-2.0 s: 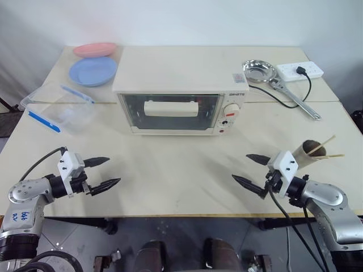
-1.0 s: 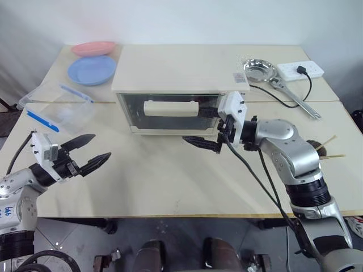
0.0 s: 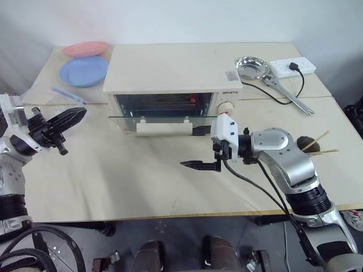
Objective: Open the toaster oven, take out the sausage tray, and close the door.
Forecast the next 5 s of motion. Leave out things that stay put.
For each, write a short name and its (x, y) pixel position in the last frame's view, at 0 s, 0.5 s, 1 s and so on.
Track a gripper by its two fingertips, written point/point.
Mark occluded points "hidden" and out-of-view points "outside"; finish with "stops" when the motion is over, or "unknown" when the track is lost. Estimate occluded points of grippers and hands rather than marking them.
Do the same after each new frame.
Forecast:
glass oven door with white handle: (164, 125) (165, 129) (165, 145) (167, 155) (167, 155) (167, 155) (167, 155) (167, 155) (168, 155) stops
metal baking tray: (166, 99) (166, 99) (166, 99) (166, 99) (166, 99) (166, 99) (166, 100) (166, 102) (170, 110) (174, 121) (175, 132)
red sausage: (193, 96) (193, 96) (193, 96) (193, 96) (193, 96) (193, 96) (194, 97) (195, 98) (199, 105) (206, 115) (206, 121)
left gripper: (85, 108)/(87, 110) (120, 112)/(121, 115) (137, 137)/(138, 139) (142, 157)/(142, 159) (137, 129)/(140, 136) (108, 110)/(130, 125) (113, 106)/(133, 121) (119, 101)/(138, 116) (121, 100)/(141, 117) stops
right gripper: (183, 131)/(180, 163) (190, 145)/(186, 173) (207, 160)/(208, 190) (196, 134)/(192, 165) (177, 114)/(168, 133) (166, 109)/(162, 119) (167, 110)/(165, 116) (170, 110)/(170, 113) (174, 122)/(175, 126) (180, 134)/(182, 139) (184, 145)/(187, 150)

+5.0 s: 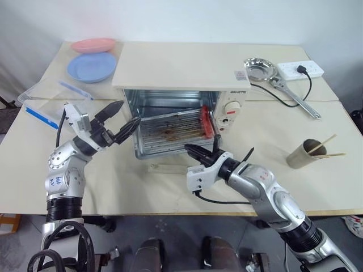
glass oven door with white handle: (170, 154) (170, 154) (170, 154) (168, 155) (168, 155) (169, 155) (171, 156) (169, 155) (168, 153) (168, 151) (167, 133)
metal baking tray: (175, 132) (175, 131) (168, 144) (162, 152) (159, 157) (155, 162) (150, 167) (131, 173) (103, 179) (74, 185) (81, 187)
red sausage: (206, 121) (208, 118) (200, 125) (194, 127) (191, 130) (184, 134) (176, 134) (153, 137) (116, 142) (80, 148) (90, 149)
left gripper: (124, 101)/(141, 117) (107, 119)/(122, 130) (126, 143)/(130, 148) (142, 151)/(140, 155) (141, 158)/(139, 161) (139, 164)/(137, 167) (134, 171)/(133, 174) (118, 180)/(118, 183) (92, 191)/(93, 194) (66, 202)/(67, 205) (72, 202)/(73, 205)
right gripper: (184, 145)/(187, 150) (187, 146)/(189, 150) (182, 156)/(185, 160) (180, 160)/(183, 164) (180, 162)/(183, 169) (188, 160)/(192, 175) (206, 155)/(210, 179) (215, 152)/(219, 174) (208, 157)/(210, 170) (201, 162)/(202, 165) (200, 150)/(201, 152)

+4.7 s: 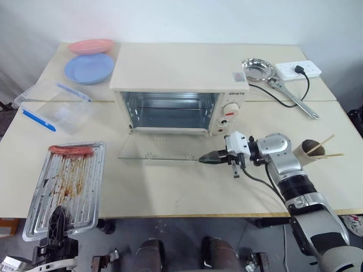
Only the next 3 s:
glass oven door with white handle: (170, 147) (165, 124) (163, 110) (165, 110) (165, 110) (163, 110) (162, 110)
metal baking tray: (67, 188) (90, 186) (116, 186) (142, 185) (162, 181) (172, 177) (171, 176)
red sausage: (71, 150) (102, 149) (137, 150) (170, 158) (194, 165) (204, 169) (202, 169)
left gripper: (60, 206)/(61, 209) (80, 200)/(81, 203) (104, 194)/(104, 198) (126, 186)/(125, 189) (144, 176)/(142, 178) (154, 169)/(151, 171) (154, 166)/(151, 169)
right gripper: (199, 159)/(199, 161) (202, 144)/(202, 146) (209, 139)/(211, 150) (218, 144)/(223, 169) (223, 147)/(229, 175) (230, 149)/(233, 176) (237, 150)/(238, 176)

